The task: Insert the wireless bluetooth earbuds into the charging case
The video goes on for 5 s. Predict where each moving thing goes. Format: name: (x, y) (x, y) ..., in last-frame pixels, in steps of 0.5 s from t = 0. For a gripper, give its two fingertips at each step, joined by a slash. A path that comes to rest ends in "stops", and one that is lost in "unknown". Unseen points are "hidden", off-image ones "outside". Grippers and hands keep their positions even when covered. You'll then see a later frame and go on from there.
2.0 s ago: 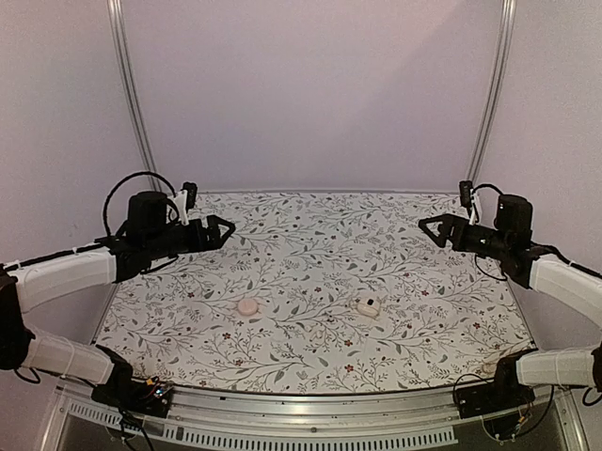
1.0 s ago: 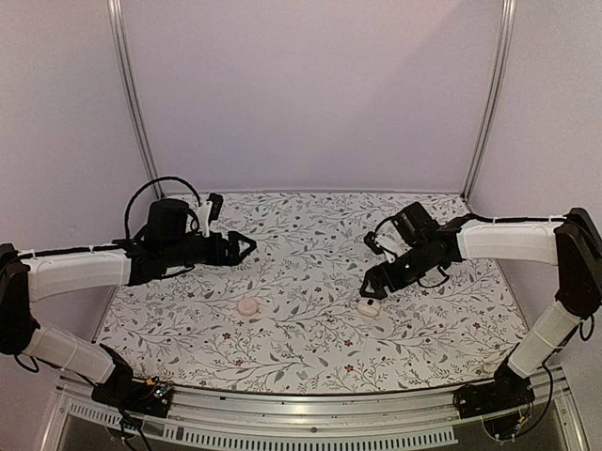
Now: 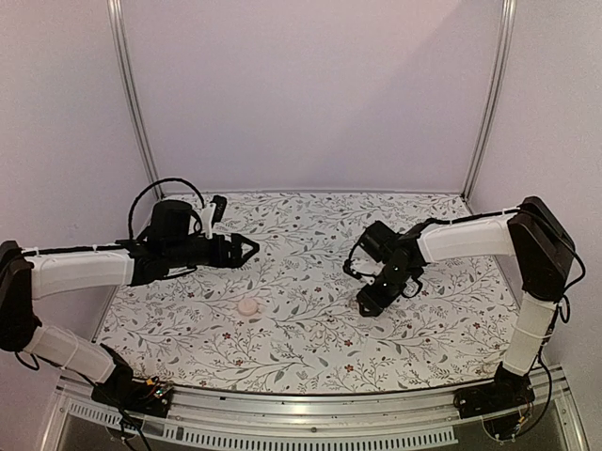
white charging case: (369, 307) (369, 307) (358, 267) (349, 238) (342, 251) (339, 265) (338, 271) (333, 268) (316, 245) (322, 254) (336, 266)
robot's left gripper: (234, 247)/(259, 249) (234, 244)/(260, 246) (246, 243)/(269, 248) (290, 257)/(312, 273) (301, 250)/(327, 294) (324, 251)/(344, 294) (331, 258)/(343, 286) (330, 257)/(341, 283) (309, 223)/(325, 256) (322, 235)/(335, 273) (337, 249)/(348, 287)
robot's right gripper: (362, 315)/(375, 303) (361, 314)/(373, 303) (340, 281)/(353, 272) (342, 246)/(353, 236) (332, 264)/(343, 260) (325, 274)/(335, 271) (324, 279)/(334, 275) (317, 277)/(335, 271) (354, 241)/(343, 240) (366, 244)/(343, 250) (352, 258)/(332, 265)

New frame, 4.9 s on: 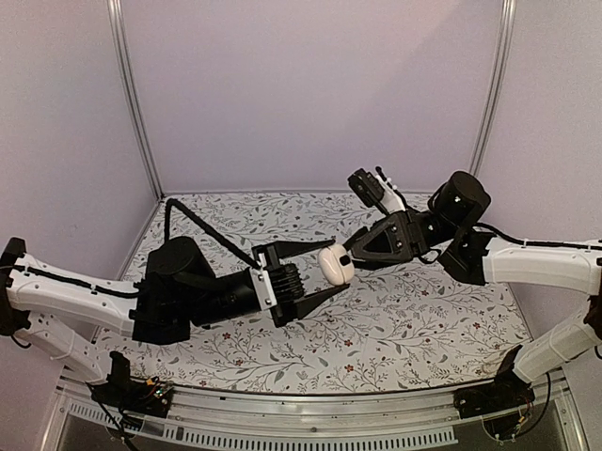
white charging case: (336, 265) (339, 271) (341, 274) (342, 270) (347, 247) (350, 221) (351, 207) (350, 206) (349, 213) (348, 220) (347, 226)
robot's left gripper: (336, 246)/(347, 284) (339, 252)/(350, 291) (341, 255)/(351, 295) (342, 256)/(352, 297) (336, 239)/(355, 303) (296, 216)/(320, 259) (337, 228)/(349, 251) (341, 223)/(352, 238) (342, 222)/(350, 234) (344, 226)/(347, 232) (345, 236)/(348, 242)
robot's right gripper: (353, 254)/(334, 262) (350, 266)/(335, 271) (349, 273)/(336, 277) (349, 276)/(337, 279) (349, 269)/(340, 272) (354, 202)/(350, 203) (358, 197)/(356, 195) (352, 211)/(350, 209) (347, 220)/(345, 217) (348, 223)/(344, 218) (348, 233)/(345, 227)

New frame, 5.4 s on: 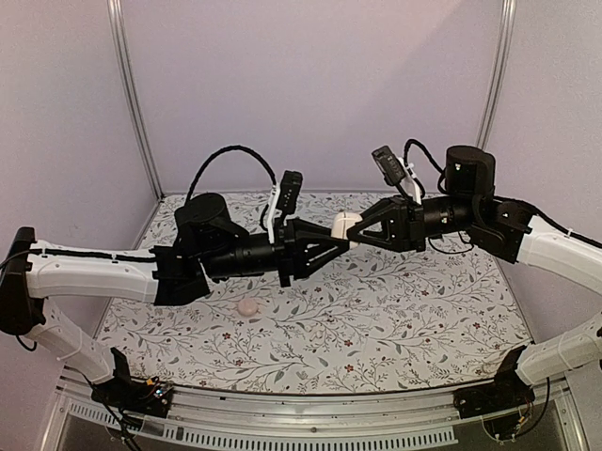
white charging case: (346, 230) (347, 231) (348, 234) (349, 236) (349, 239) (349, 240) (350, 239) (350, 237) (351, 236) (351, 236) (351, 244)
robot's left gripper: (344, 239)/(347, 244) (336, 232)/(346, 252) (327, 226)/(340, 245) (330, 227)/(344, 244) (322, 222)/(336, 237) (341, 242)/(346, 253) (349, 247)/(351, 252) stops

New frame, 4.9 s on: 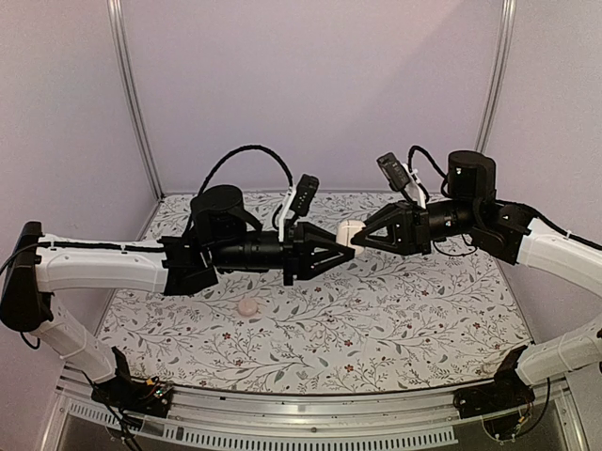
white charging case: (351, 238) (353, 267) (354, 286) (353, 289) (353, 290) (352, 289) (349, 273) (352, 247) (351, 241) (352, 245) (354, 251)
robot's left gripper: (350, 247)/(352, 252) (352, 270)/(353, 276) (346, 294)/(347, 301) (347, 296)/(347, 303) (347, 296)/(347, 303) (347, 297)/(347, 304) (331, 270)/(332, 294) (325, 245)/(329, 266) (344, 249)/(345, 265) (350, 250)/(351, 259) (353, 257)/(353, 263)
robot's right gripper: (356, 240)/(353, 235) (360, 258)/(357, 253) (363, 281)/(360, 273) (362, 288)/(360, 279) (359, 296)/(355, 288) (358, 296)/(356, 291) (353, 280)/(352, 275) (361, 244)/(359, 238) (358, 246)/(356, 240) (357, 253)/(355, 247) (359, 262)/(356, 252)

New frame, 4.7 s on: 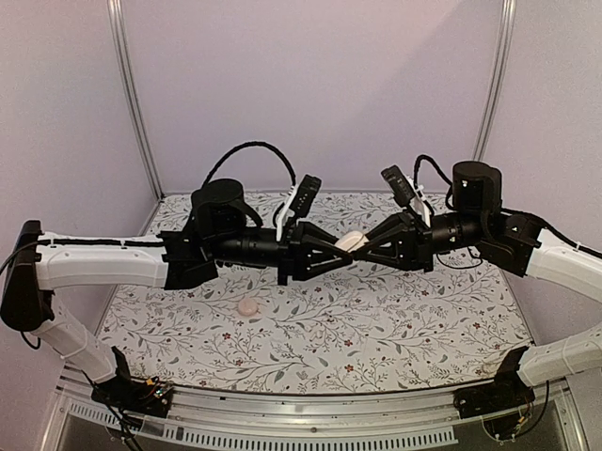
white charging case: (352, 246) (356, 256) (357, 262) stops
robot's left gripper: (351, 253)/(351, 259) (355, 261)/(355, 267) (355, 269)/(355, 276) (356, 269)/(356, 276) (356, 269)/(356, 276) (356, 269)/(356, 276) (356, 268)/(356, 275) (356, 267)/(356, 274) (355, 263)/(356, 279) (350, 250)/(351, 268) (347, 248)/(350, 263)
robot's right gripper: (358, 255)/(355, 248) (360, 267)/(357, 256) (361, 270)/(358, 258) (360, 272)/(357, 259) (360, 273)/(356, 261) (360, 274)/(357, 262) (360, 273)/(357, 263) (360, 275)/(357, 265) stops

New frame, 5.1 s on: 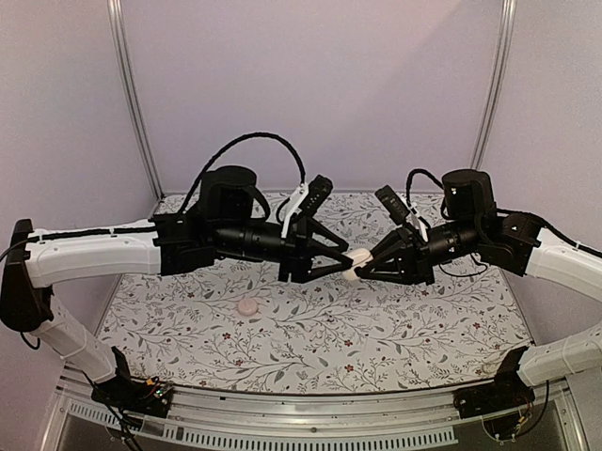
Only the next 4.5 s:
white charging case: (357, 265) (355, 268) (354, 272) (372, 264) (375, 265) (378, 264) (378, 264) (377, 264) (374, 265) (369, 267)
robot's left gripper: (346, 247)/(350, 262) (337, 231)/(343, 244) (308, 212)/(316, 226) (281, 300)/(292, 309) (309, 323)/(318, 333) (315, 329)/(323, 340) (316, 330)/(323, 340) (317, 333)/(322, 340) (317, 333)/(320, 338) (311, 282)/(315, 286)
robot's right gripper: (360, 275)/(358, 268) (360, 279)/(358, 272) (360, 285)/(359, 278) (376, 276)/(376, 270) (379, 277)/(379, 270) (382, 276)/(382, 270) (382, 276)/(382, 270) (382, 276)/(382, 270) (381, 277)/(381, 270) (371, 278)/(372, 271)

